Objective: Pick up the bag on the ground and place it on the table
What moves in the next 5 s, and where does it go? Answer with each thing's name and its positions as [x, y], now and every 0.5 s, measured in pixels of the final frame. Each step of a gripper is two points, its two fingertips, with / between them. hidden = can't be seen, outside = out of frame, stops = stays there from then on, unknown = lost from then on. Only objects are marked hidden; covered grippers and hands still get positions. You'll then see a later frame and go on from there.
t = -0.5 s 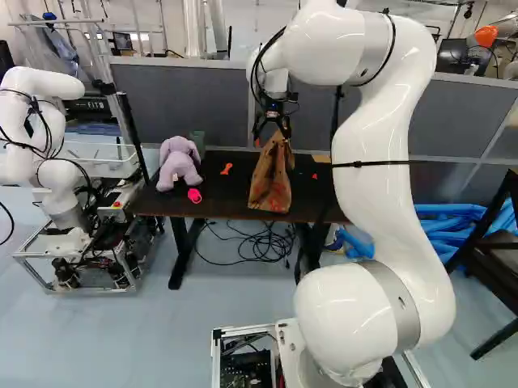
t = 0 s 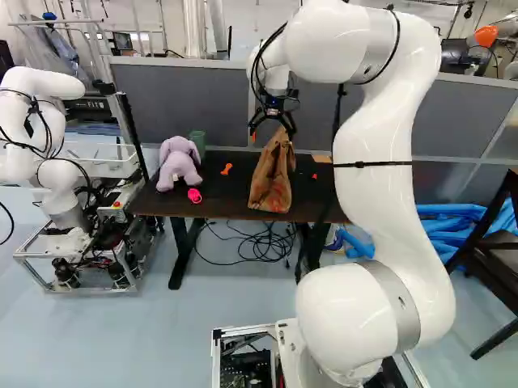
brown paper bag: [271, 172] [271, 172] [271, 171] [271, 171] [271, 171] [271, 171] [268, 162] [264, 154] [261, 147] [259, 140] [259, 139]
robot's right gripper: [256, 143]/[286, 147] [257, 135]/[287, 140] [258, 129]/[290, 134] [260, 123]/[293, 128] [261, 118]/[297, 122] stops

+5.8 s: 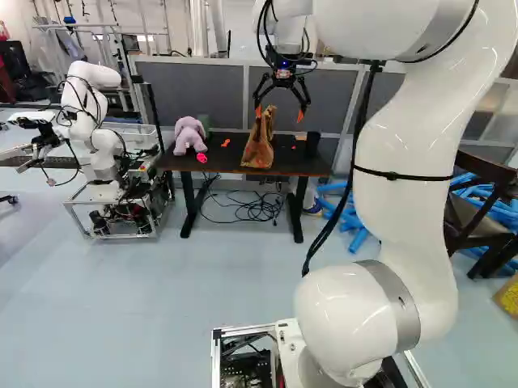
robot's right gripper: [261, 118]/[297, 123] [261, 121]/[296, 126] [260, 125]/[294, 131] [259, 132]/[292, 138] [259, 139]/[291, 145] [260, 148]/[292, 153] [262, 156]/[294, 159] [264, 163]/[297, 165] [266, 169]/[300, 169] [267, 173]/[302, 172] [268, 174]/[303, 173]

